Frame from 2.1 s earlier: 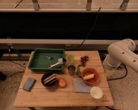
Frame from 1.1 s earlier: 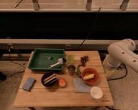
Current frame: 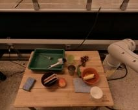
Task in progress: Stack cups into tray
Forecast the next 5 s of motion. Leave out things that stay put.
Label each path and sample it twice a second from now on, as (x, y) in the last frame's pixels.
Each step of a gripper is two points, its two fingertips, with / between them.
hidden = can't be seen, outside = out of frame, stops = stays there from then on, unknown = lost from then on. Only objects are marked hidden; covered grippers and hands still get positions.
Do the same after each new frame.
white cup: (96, 94) (96, 94) (96, 94) (96, 94) (96, 94) (96, 94) (96, 94) (96, 94) (96, 93) (96, 85) (92, 72)
robot's right gripper: (108, 79)/(104, 66) (108, 79)/(104, 66) (109, 85)/(105, 72) (110, 97)/(105, 81) (109, 104)/(103, 87) (106, 107)/(100, 90) (104, 109)/(97, 93) (101, 107)/(96, 96) (98, 102)/(97, 100) (98, 92)/(98, 91) (95, 79)/(94, 78)

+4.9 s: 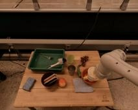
white cup: (93, 74) (88, 66) (84, 63) (81, 61) (79, 61) (79, 60) (82, 60) (82, 61) (79, 61) stops
green cucumber: (79, 71) (79, 71) (79, 71) (79, 71) (79, 71) (77, 65) (79, 72) (78, 73) stops
robot's right gripper: (95, 81)/(95, 80) (91, 72)/(91, 71) (86, 68)/(86, 67) (83, 66)/(82, 66) (81, 66)/(80, 65) (83, 66)/(81, 63) (88, 69)/(83, 60) (89, 71)/(82, 60) (87, 73)/(80, 62) (87, 73)/(80, 62) (86, 74)/(79, 62)

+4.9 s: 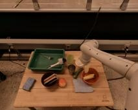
white cup: (80, 62) (80, 62) (79, 62) (76, 62) (77, 62) (78, 61) stops
robot's right gripper: (86, 74)/(79, 62) (85, 72)/(80, 64) (82, 67)/(82, 66) (78, 68)/(77, 67) (78, 69)/(77, 66) (82, 71)/(77, 62) (83, 72)/(78, 60) (86, 70)/(81, 58) (88, 68)/(82, 56) (88, 68)/(82, 56) (85, 70)/(79, 57)

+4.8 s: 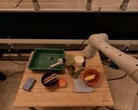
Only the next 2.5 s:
robot's right gripper: (87, 68)/(81, 56) (83, 73)/(76, 60) (83, 78)/(76, 64) (81, 81)/(75, 67) (81, 82)/(74, 68) (79, 83)/(73, 69)

